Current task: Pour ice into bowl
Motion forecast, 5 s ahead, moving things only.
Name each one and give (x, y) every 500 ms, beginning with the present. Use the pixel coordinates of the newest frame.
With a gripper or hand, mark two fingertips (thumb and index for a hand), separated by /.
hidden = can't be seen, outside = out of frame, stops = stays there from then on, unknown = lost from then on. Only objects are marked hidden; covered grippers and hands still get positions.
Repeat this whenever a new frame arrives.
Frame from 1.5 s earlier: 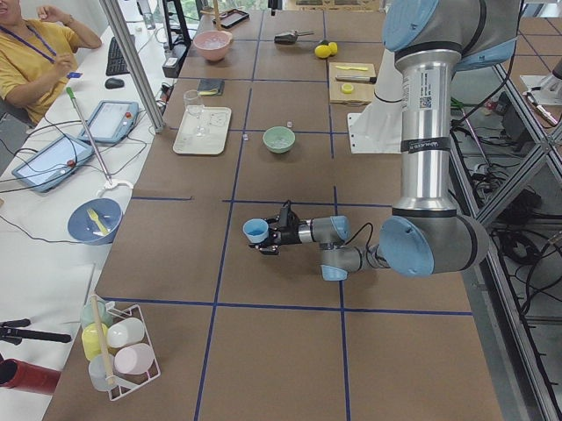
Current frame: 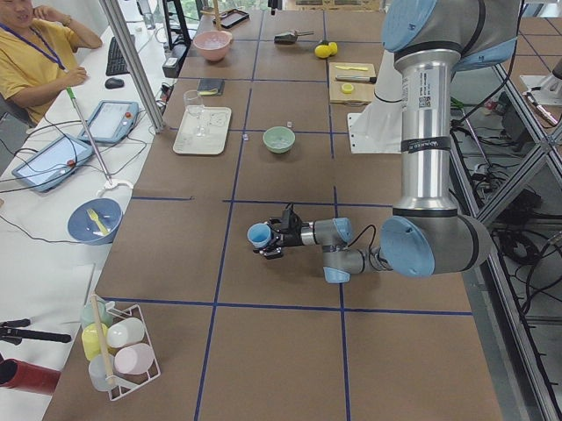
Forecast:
hand on the right: (80, 68)/(87, 74) (80, 62)/(88, 67) (81, 56)/(88, 61) (71, 46)/(78, 54) (63, 43)/(69, 54) (72, 55)/(78, 62) (82, 67)/(88, 71) (72, 58)/(79, 63) (61, 48)/(69, 54) (62, 49)/(69, 54) (76, 61)/(82, 66)
robot's left gripper: (254, 250)/(258, 229) (253, 247)/(257, 225) (250, 237)/(254, 214) (247, 222)/(254, 201) (225, 222)/(237, 204) (209, 234)/(225, 217) (206, 253)/(220, 230) (212, 292)/(222, 266) (232, 308)/(238, 277) (236, 306)/(241, 274) (235, 303)/(240, 271)
robot's right gripper: (273, 14)/(269, 6) (272, 13)/(269, 6) (272, 13)/(269, 6) (272, 13)/(269, 6) (272, 13)/(268, 5) (270, 12)/(267, 4) (269, 11)/(266, 3) (268, 9)/(265, 2) (265, 16)/(261, 9) (266, 37)/(263, 32) (270, 67)/(269, 59)

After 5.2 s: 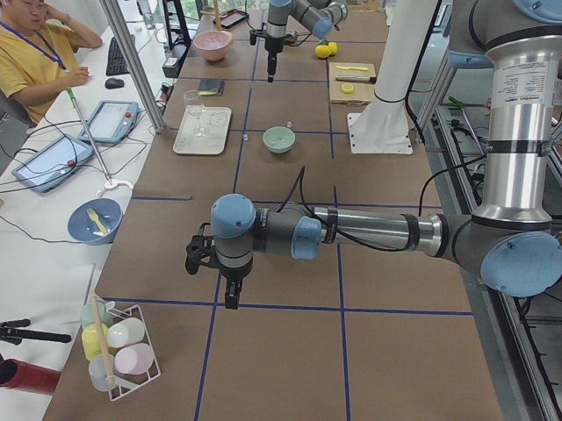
light green bowl: (278, 139) (278, 139) (278, 139) (278, 139) (280, 137) (281, 122) (278, 87) (276, 64) (279, 63) stops
robot's right gripper: (270, 82)/(269, 73) (269, 117)/(269, 104) (276, 130)/(276, 118) (279, 131)/(279, 123) (281, 128)/(281, 128) (282, 111)/(282, 110) (276, 73)/(276, 73) (274, 51)/(273, 50) (278, 48)/(278, 48) (280, 53)/(280, 52) (277, 50)/(275, 47)

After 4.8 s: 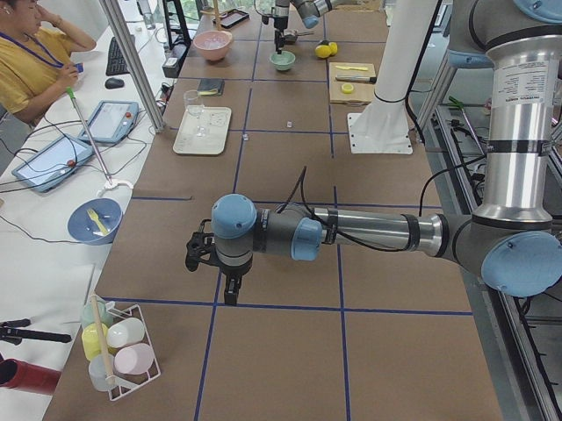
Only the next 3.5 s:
robot's right gripper: (279, 53)/(277, 51) (274, 42)/(271, 37) (270, 19)/(267, 12) (278, 5)/outside (279, 5)/outside (284, 6)/outside stops

